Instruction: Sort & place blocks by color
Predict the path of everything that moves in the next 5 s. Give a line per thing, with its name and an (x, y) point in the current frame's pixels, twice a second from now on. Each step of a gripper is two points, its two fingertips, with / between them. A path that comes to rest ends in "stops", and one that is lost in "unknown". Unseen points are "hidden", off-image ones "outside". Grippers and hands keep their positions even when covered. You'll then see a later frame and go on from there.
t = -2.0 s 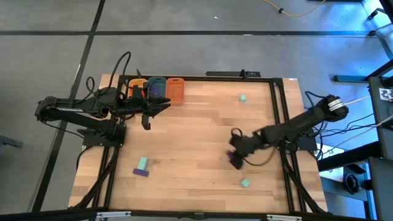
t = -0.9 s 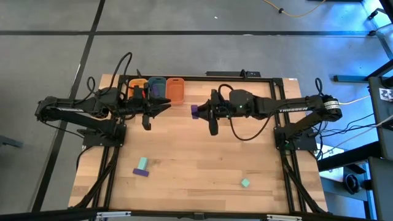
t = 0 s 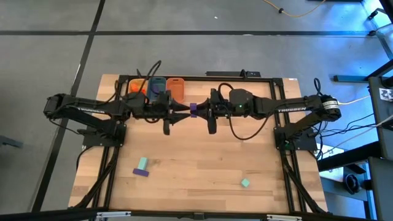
purple rectangular block: (193, 110) (193, 113) (193, 115) (193, 115) (190, 113) (170, 104) (161, 107) (161, 99) (160, 84) (158, 87) (156, 90)
robot's left gripper: (191, 108)/(191, 114) (190, 102)/(191, 108) (197, 106)/(197, 112) (197, 110)/(197, 111) (197, 110)/(197, 112) (171, 99)/(171, 100) (162, 101)/(162, 103) (162, 97)/(162, 98) (160, 67)/(161, 68) (163, 79)/(165, 80) (160, 82)/(161, 82)
robot's right gripper: (191, 112)/(191, 110) (190, 115)/(191, 112) (191, 116)/(191, 113) (191, 116)/(191, 113) (192, 118)/(194, 106) (216, 118)/(218, 106) (224, 115)/(223, 106) (224, 115)/(223, 105) (224, 113)/(223, 104) stops

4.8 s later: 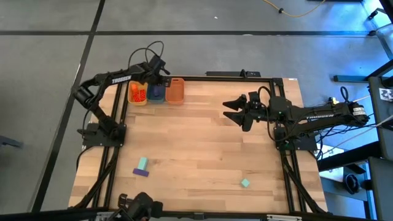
robot's left gripper: (159, 82)/(160, 82) (158, 86)/(160, 86) (159, 87)/(162, 87) (165, 66)/(168, 68) (171, 99)/(171, 103) (170, 118)/(169, 121) (170, 116)/(170, 119) (170, 109)/(170, 112) (169, 104)/(170, 111) (169, 102)/(171, 111) (156, 147)/(152, 157)

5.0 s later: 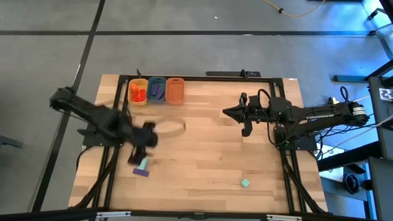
purple rectangular block: (141, 173) (141, 173) (141, 173) (141, 173) (141, 173) (141, 173) (136, 179) (149, 159) (168, 122) (173, 99) (167, 92)
robot's left gripper: (156, 147)/(152, 157) (137, 168)/(134, 178) (137, 166)/(135, 175) (138, 167)/(135, 175) (138, 167)/(136, 176) (138, 167)/(136, 175) (134, 172)/(133, 176) (143, 168)/(142, 172) (171, 106)/(171, 110) (181, 106)/(181, 110) (181, 97)/(182, 101)

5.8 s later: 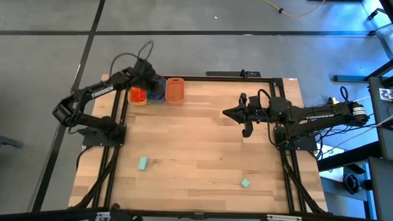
purple rectangular block: (157, 81) (155, 85) (156, 88) stops
robot's left gripper: (156, 86)/(159, 87) (155, 91)/(158, 92) (157, 92)/(160, 92) (156, 93)/(160, 94) (157, 81)/(161, 83) (167, 74)/(169, 78) (170, 103)/(170, 109) (172, 110)/(172, 110) (172, 109)/(172, 109) stops
robot's right gripper: (223, 112)/(223, 112) (223, 112)/(223, 112) (223, 111)/(223, 111) (223, 111)/(223, 111) (223, 111)/(223, 111) (223, 111)/(223, 111) (224, 111)/(224, 111) (223, 111)/(223, 111) (223, 111)/(223, 109) (222, 113)/(223, 105) (233, 94)/(241, 91)

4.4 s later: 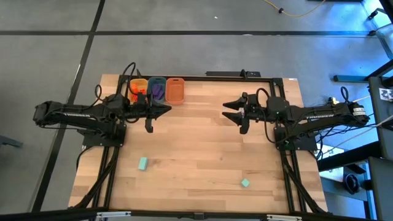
mint green block: hidden hidden (243, 98) (243, 98) (240, 99) (225, 106) (214, 111) (209, 114) (204, 117) (205, 116) (206, 113)
robot's left gripper: (172, 108)/(172, 108) (172, 107)/(172, 107) (172, 107)/(172, 107) (171, 105)/(171, 105) (171, 105)/(171, 105) (171, 105)/(171, 105) (171, 105)/(171, 105) (172, 107)/(172, 107) (173, 106)/(173, 107) (189, 109)/(188, 118) (202, 110)/(201, 120)
robot's right gripper: (222, 113)/(223, 105) (228, 99)/(234, 95) (243, 91)/(251, 89) (240, 98)/(248, 97) (239, 99)/(246, 98) (236, 100)/(240, 98) (207, 120)/(207, 116) (204, 120)/(204, 115) (204, 120)/(204, 115) (204, 119)/(204, 114) (204, 114)/(204, 111)

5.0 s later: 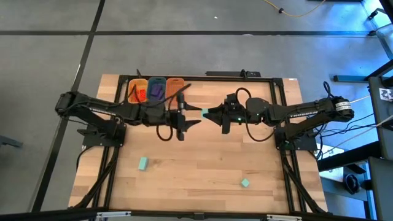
mint green block: (206, 113) (205, 113) (205, 113) (205, 113) (205, 113) (206, 114) (191, 111) (176, 107) (166, 107) (163, 109) (168, 90)
robot's left gripper: (202, 110)/(201, 120) (205, 109)/(205, 119) (208, 109)/(209, 119) (208, 108)/(208, 116) (208, 109)/(208, 115) (208, 109)/(208, 115) (203, 108)/(204, 114) (181, 96)/(183, 102) (167, 107)/(167, 113) (166, 108)/(166, 113) (171, 88)/(173, 93)
robot's right gripper: (204, 114)/(204, 111) (204, 114)/(204, 111) (204, 114)/(204, 111) (204, 113)/(205, 110) (204, 113)/(205, 110) (203, 114)/(205, 107) (212, 110)/(213, 102) (227, 109)/(229, 100) (229, 110)/(230, 99) (228, 115)/(228, 102) (228, 115)/(228, 102)

